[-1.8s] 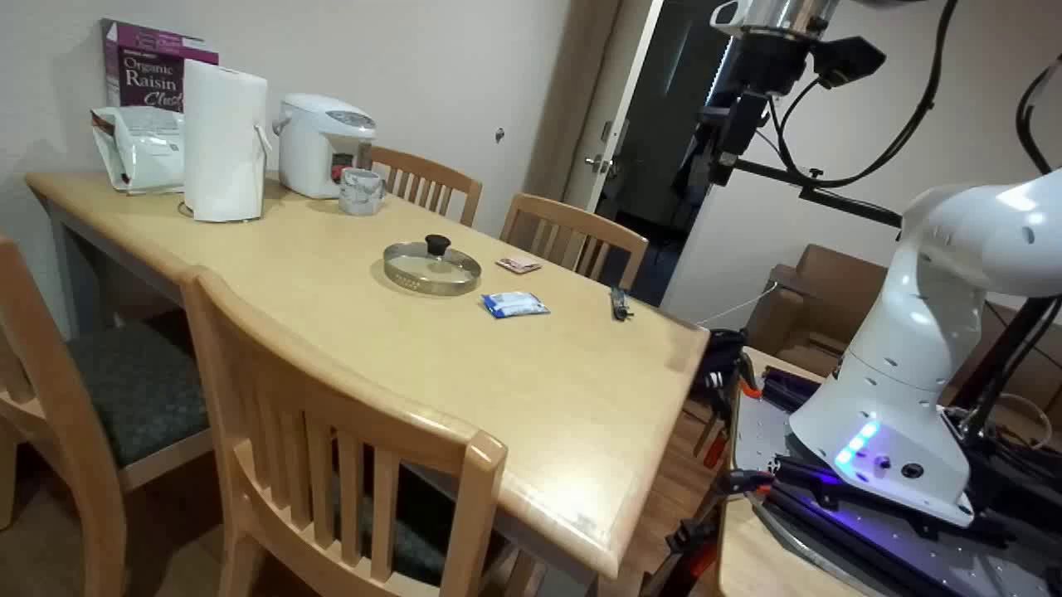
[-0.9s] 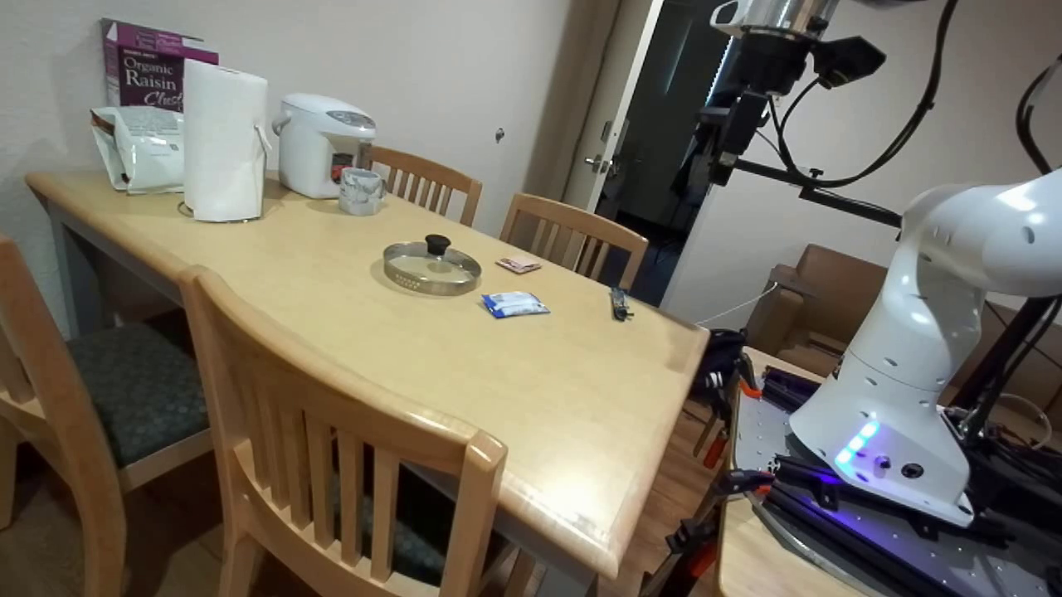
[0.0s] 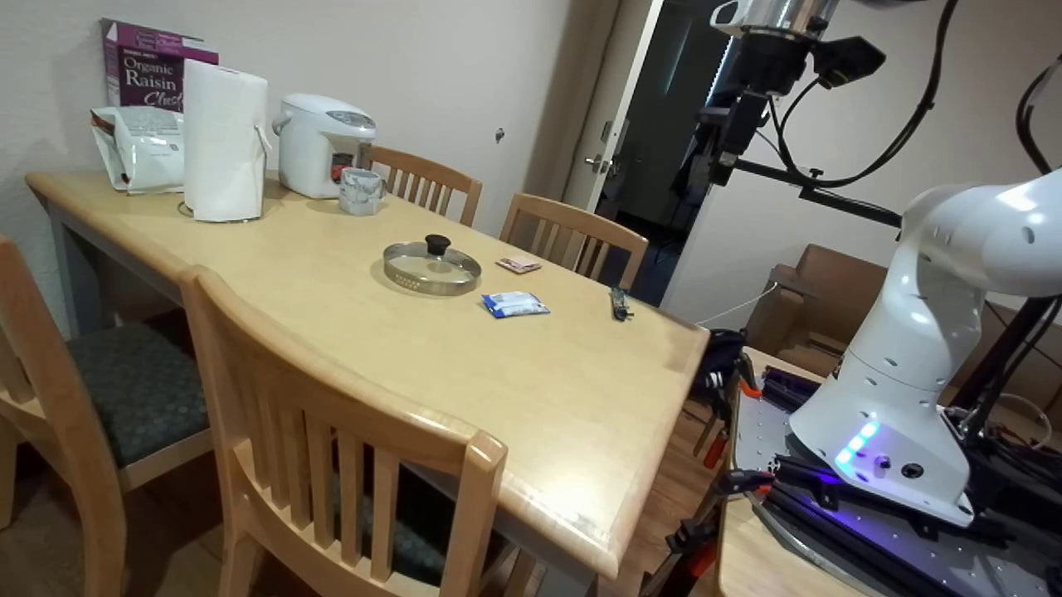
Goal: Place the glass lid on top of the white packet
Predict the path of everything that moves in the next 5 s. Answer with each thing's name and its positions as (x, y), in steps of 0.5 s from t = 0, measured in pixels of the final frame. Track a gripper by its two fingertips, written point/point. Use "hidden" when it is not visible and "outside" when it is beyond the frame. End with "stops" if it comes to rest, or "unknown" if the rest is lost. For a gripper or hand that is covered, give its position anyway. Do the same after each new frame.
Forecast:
gripper: (716, 178)/(716, 184) (716, 178)/(716, 184) (716, 178)/(716, 184) (715, 172)/(715, 177) (704, 161)/(702, 163) (674, 160)/(669, 162) (619, 159)/(609, 165) (593, 155)/(580, 164) (610, 166)/(600, 177) stops

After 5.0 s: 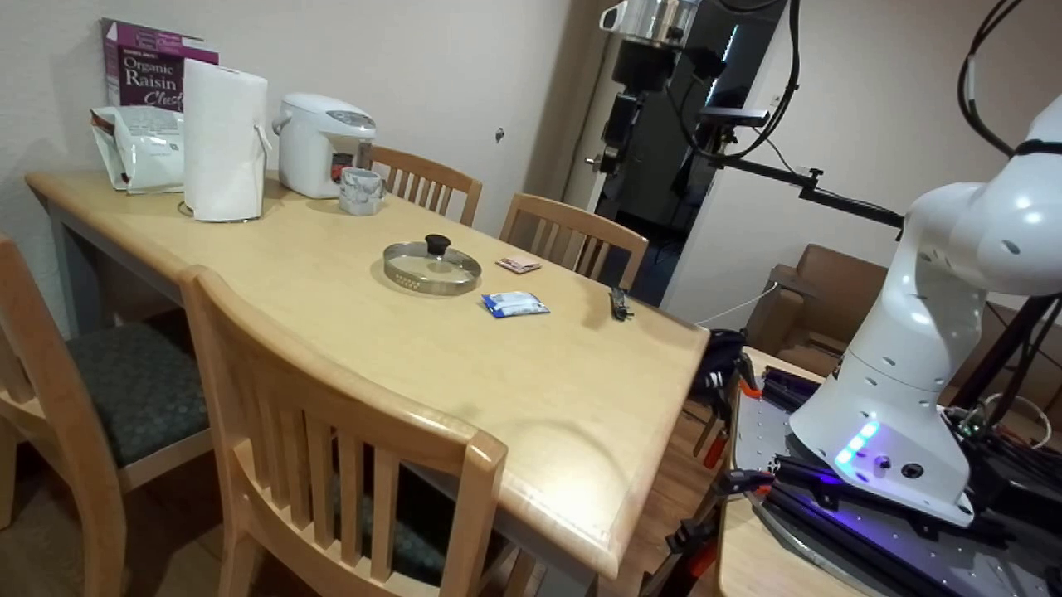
gripper: (617, 163)/(606, 173) (584, 171)/(570, 180) (557, 180)/(540, 186) (551, 178)/(532, 181) (549, 178)/(529, 180) (545, 177)/(525, 178) (534, 168)/(510, 167) (502, 151)/(473, 147) (473, 200)/(443, 201) (454, 226)/(421, 230) (442, 223)/(403, 223)

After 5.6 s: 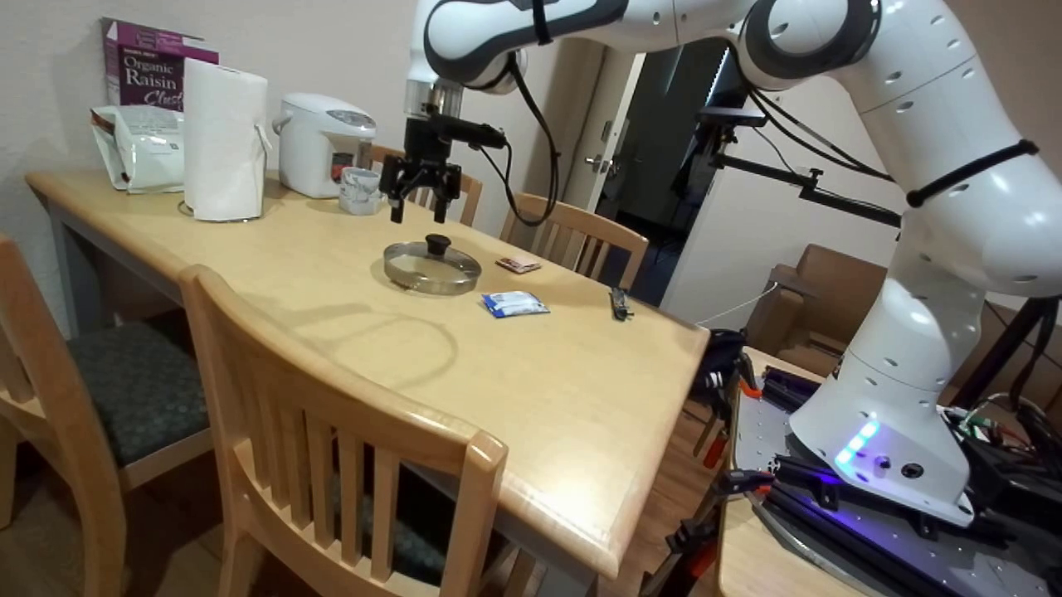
gripper: (439, 222)/(399, 222) (457, 218)/(425, 226) (457, 216)/(428, 225) (452, 215)/(423, 224) (452, 215)/(423, 225) (455, 198)/(426, 205) (474, 184)/(445, 188) (482, 185)/(451, 187) (478, 186)/(446, 185) (475, 191)/(443, 191) (477, 243)/(446, 248)

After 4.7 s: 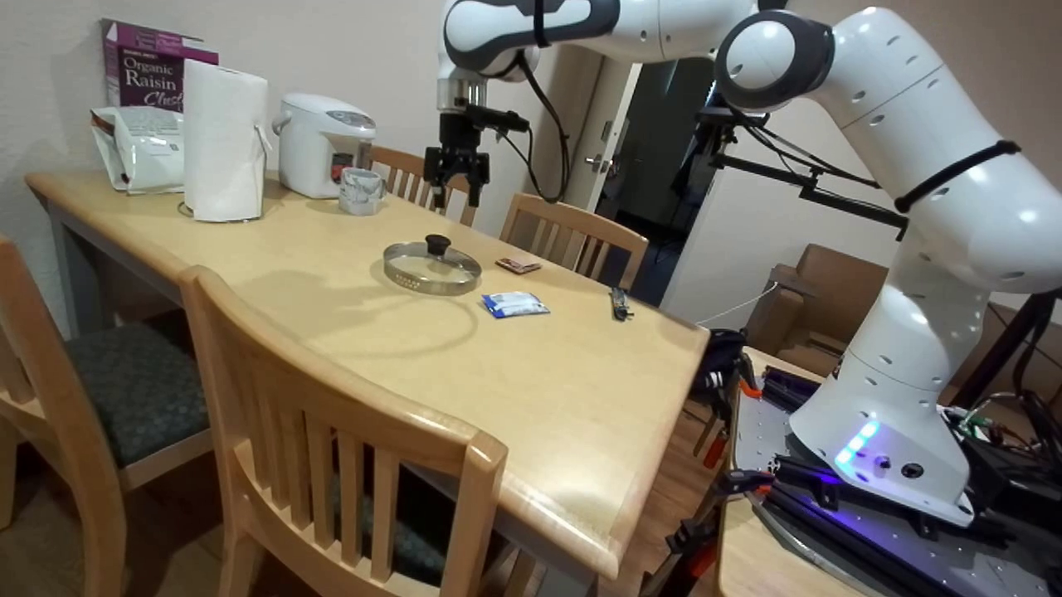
gripper: (474, 206)/(442, 208) (477, 246)/(446, 252) (480, 234)/(449, 239) (493, 234)/(463, 240) (485, 235)/(454, 240) (447, 244)/(415, 248) (451, 236)/(419, 241) (452, 238)/(421, 242) (452, 235)/(420, 239) (449, 230)/(417, 233) (444, 226)/(412, 229)

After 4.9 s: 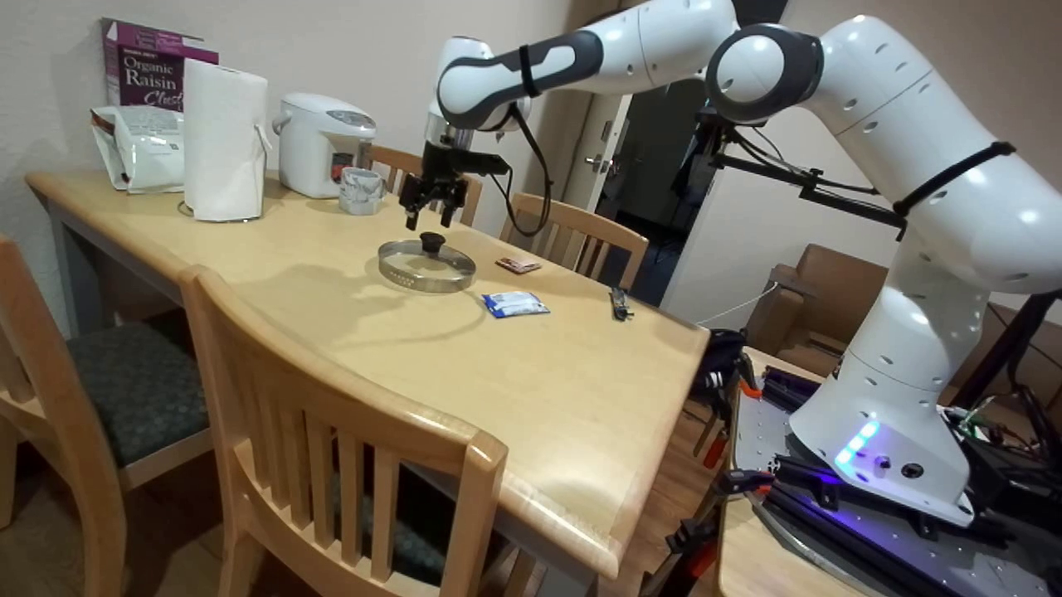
gripper: (445, 226)/(413, 229) (448, 227)/(415, 229) (455, 225)/(420, 228) (456, 227)/(420, 230) (450, 227)/(414, 229) (451, 228)/(415, 232) (457, 245)/(420, 251) (450, 247)/(427, 250) (449, 247)/(427, 250) (442, 241)/(420, 244) (433, 229)/(410, 231)

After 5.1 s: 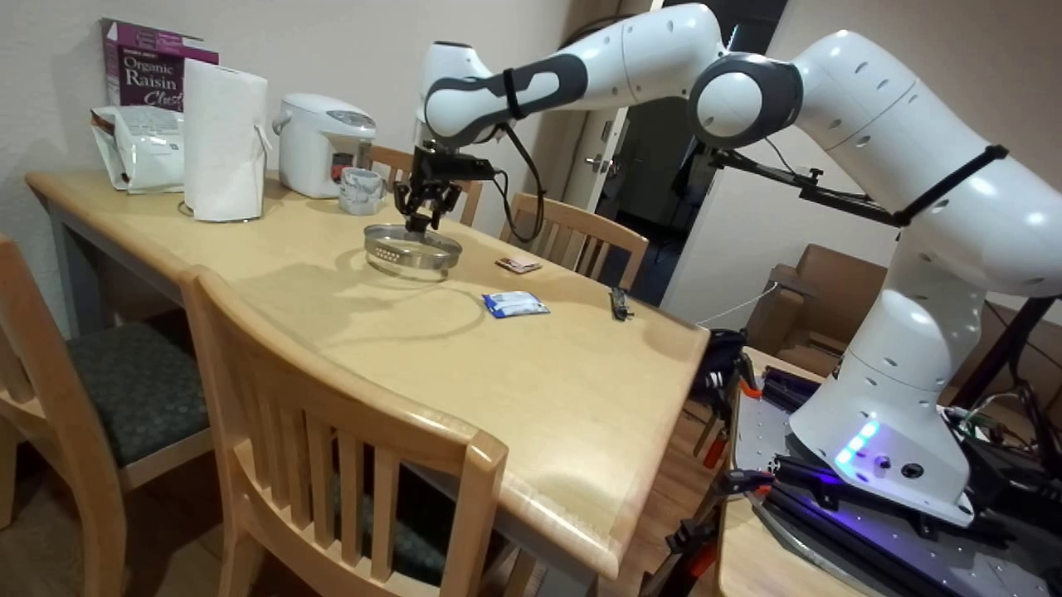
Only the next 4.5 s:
glass lid with black knob: (412, 245) (425, 244) (438, 243) (455, 255) (478, 258) (496, 264) (503, 276) (507, 286) (513, 294) (514, 298)
gripper: (434, 228)/(411, 229) (438, 223)/(416, 224) (457, 223)/(434, 223) (477, 239)/(455, 240) (499, 243)/(476, 242) (519, 249)/(496, 248) (525, 261)/(503, 260) (529, 270)/(506, 269) (536, 278)/(512, 277) (539, 277)/(507, 275)

